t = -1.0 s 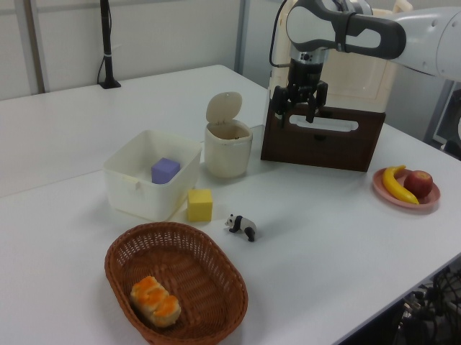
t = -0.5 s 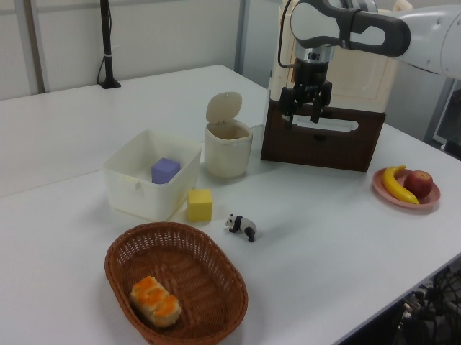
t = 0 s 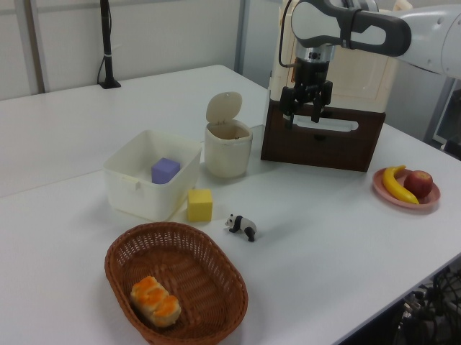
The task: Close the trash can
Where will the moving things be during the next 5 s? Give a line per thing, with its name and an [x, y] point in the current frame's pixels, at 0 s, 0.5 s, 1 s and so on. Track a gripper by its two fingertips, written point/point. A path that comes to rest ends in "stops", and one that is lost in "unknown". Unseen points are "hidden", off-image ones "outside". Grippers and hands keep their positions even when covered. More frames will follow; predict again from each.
small cream trash can with hinged lid: [228, 137] [228, 137] [228, 137] [228, 137] [228, 137] [228, 137] [228, 138] [229, 144] [229, 149] stops
gripper: [314, 122]/[289, 128] [312, 123]/[291, 128] [283, 121]/[280, 122] [259, 97]/[257, 97] [238, 81]/[236, 81] [233, 73]/[231, 73] [229, 91]/[227, 91] [231, 107]/[229, 107] [236, 129]/[234, 129] [234, 130]/[232, 130] [242, 130]/[239, 130]

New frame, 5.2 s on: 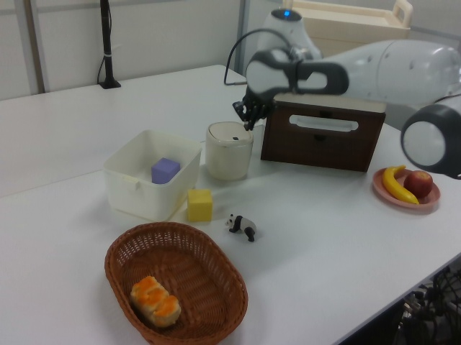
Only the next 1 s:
gripper: [251, 128]/[247, 129] [287, 127]/[266, 130] [323, 110]/[296, 113]

